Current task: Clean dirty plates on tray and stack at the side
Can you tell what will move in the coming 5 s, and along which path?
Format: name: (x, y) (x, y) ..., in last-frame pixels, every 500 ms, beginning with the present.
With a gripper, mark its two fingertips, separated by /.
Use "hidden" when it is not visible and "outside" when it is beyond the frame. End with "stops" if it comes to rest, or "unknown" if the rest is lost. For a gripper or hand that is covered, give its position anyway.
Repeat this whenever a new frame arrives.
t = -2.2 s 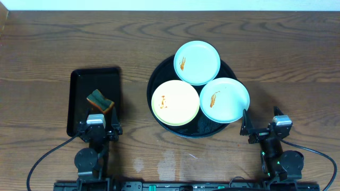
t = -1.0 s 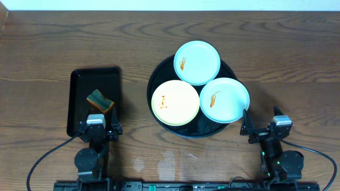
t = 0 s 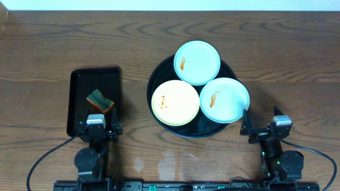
robot's left gripper: (92, 109)/(115, 108) (102, 108)/(121, 107) (105, 102)/(122, 104) (92, 102)/(113, 95) (92, 96)/(112, 87) (91, 96)/(107, 82) (84, 102)/(100, 87) (86, 101)/(101, 87) (94, 112)/(107, 102) (100, 107)/(102, 106) (93, 114)/(108, 103)

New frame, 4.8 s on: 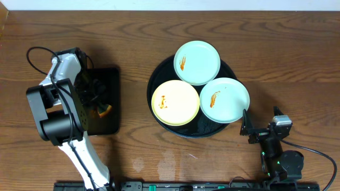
green and orange sponge: (99, 103) (99, 104) (94, 98) (88, 86) (91, 92) (85, 80) (91, 80) (89, 74) (83, 69) stops
robot's left gripper: (96, 110)/(105, 103) (97, 112)/(105, 105) (100, 109)/(101, 108) (87, 87)/(88, 86) (93, 96)/(94, 95) (85, 84)/(86, 83) (98, 93)/(99, 92) (88, 75)/(89, 74) (87, 73)/(88, 72) (84, 72)/(85, 72) (84, 74)/(85, 74)

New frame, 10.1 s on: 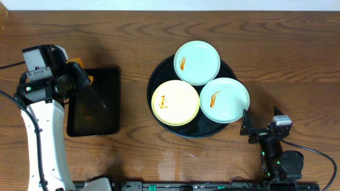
green and orange sponge: (81, 72) (85, 77) (88, 81) (85, 78) (84, 72) (94, 86) (122, 84) (150, 82) (174, 97) (174, 102) (174, 102)
robot's left gripper: (83, 77)/(85, 76) (84, 81)/(85, 81) (82, 71)/(83, 70) (92, 92)/(93, 91) (83, 73)/(84, 72) (92, 90)/(93, 89) (98, 80)/(99, 79) (154, 87)/(155, 86) (178, 103)/(179, 102) (172, 106)/(183, 103) (138, 91)/(150, 87)

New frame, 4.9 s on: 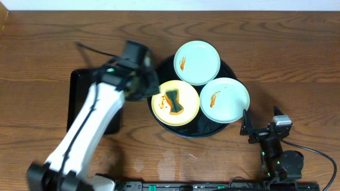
robot's left gripper: (148, 91)/(159, 88) (100, 103)/(114, 94) (96, 106)/(112, 95) (96, 108)/(113, 97) (96, 110)/(113, 98) (96, 111)/(113, 99) (96, 111)/(113, 99) (96, 112)/(114, 99) (108, 107)/(126, 97) (139, 96)/(155, 90) (157, 96)/(172, 94)
robot's right gripper: (244, 110)/(273, 107) (240, 110)/(266, 102) (236, 114)/(263, 99) (230, 71)/(246, 65) (191, 84)/(216, 79) (188, 87)/(200, 86) (188, 92)/(196, 90) (190, 93)/(198, 91) (195, 93)/(195, 93) stops

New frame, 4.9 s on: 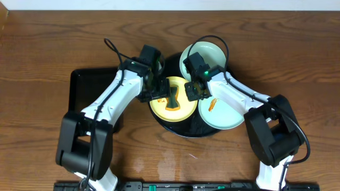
green and orange sponge: (172, 98) (172, 98) (172, 98) (172, 99) (172, 99) (174, 97) (177, 95) (176, 94) (166, 94) stops
robot's left gripper: (155, 97)/(170, 95) (161, 100)/(175, 99) (165, 102)/(176, 102) (161, 100)/(175, 99) (168, 101)/(181, 102) (170, 102)/(177, 103) (175, 100)/(176, 100) (175, 98)/(176, 98) (160, 101)/(161, 101) (161, 91)/(162, 91) (170, 97)/(171, 96)

